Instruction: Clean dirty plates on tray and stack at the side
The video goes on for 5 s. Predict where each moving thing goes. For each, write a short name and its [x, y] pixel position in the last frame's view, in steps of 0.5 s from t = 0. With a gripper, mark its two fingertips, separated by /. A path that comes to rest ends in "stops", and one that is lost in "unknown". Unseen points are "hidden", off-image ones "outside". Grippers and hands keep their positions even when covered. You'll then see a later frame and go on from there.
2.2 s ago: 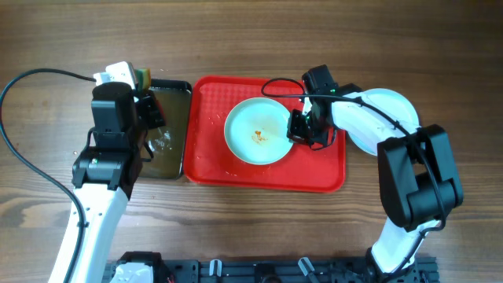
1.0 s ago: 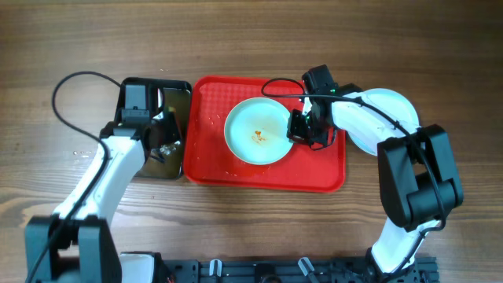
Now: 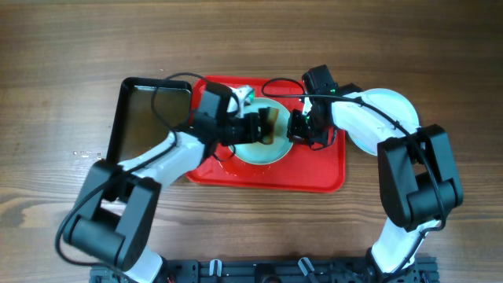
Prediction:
green and yellow sponge: [269, 126] [257, 127] [240, 128] [199, 132] [167, 135] stops
light blue plate: [259, 130] [259, 130] [259, 130] [259, 130] [259, 130] [259, 130] [259, 130] [259, 131] [266, 128] [272, 128] [272, 120]
robot's left gripper: [269, 127]/[269, 127] [272, 139]/[272, 139] [241, 132]/[241, 132] [165, 119]/[165, 119] [154, 133]/[179, 132] [155, 130]/[178, 128] [160, 137]/[180, 135] [169, 142]/[170, 142] [151, 134]/[180, 129] stops
robot's right gripper: [292, 140]/[292, 140] [292, 140]/[292, 140] [292, 140]/[292, 140] [292, 140]/[292, 140] [292, 140]/[292, 140] [292, 140]/[292, 140] [292, 140]/[292, 140] [292, 140]/[292, 140] [294, 135]/[295, 135] [313, 129]/[313, 129] [293, 109]/[294, 109]

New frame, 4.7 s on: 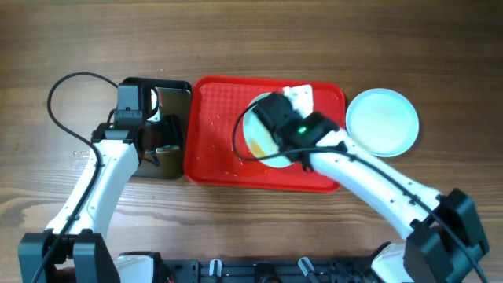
light blue plate: [273, 130] [271, 113] [269, 96] [296, 102] [363, 101] [380, 119] stops
robot's left gripper: [152, 134]/[181, 129] [152, 134]/[181, 129] [152, 134]/[181, 129] [152, 135]/[181, 130] [152, 135]/[181, 130] [152, 135]/[181, 130] [149, 138]/[185, 129] [149, 179]/[186, 165] [142, 167]/[182, 160] stops
robot's right gripper: [307, 126]/[308, 126] [293, 105]/[293, 105] [288, 80]/[288, 80] [332, 92]/[332, 92] [404, 121]/[404, 121] [406, 135]/[415, 144] [345, 125]/[374, 140] [328, 143]/[366, 148] [350, 148]/[392, 151] [367, 148]/[409, 154] [364, 140]/[405, 139]

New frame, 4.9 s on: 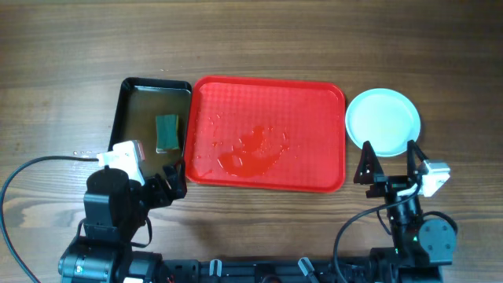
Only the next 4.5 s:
robot's left gripper: [142, 168]/[182, 161] [142, 168]/[182, 161] [142, 168]/[182, 161] [142, 168]/[182, 161] [143, 170]/[182, 164] [133, 138]/[178, 146] [146, 146]/[188, 155] stops
robot's right gripper: [367, 141]/[408, 141] [360, 140]/[403, 137] [353, 145]/[395, 142] stops

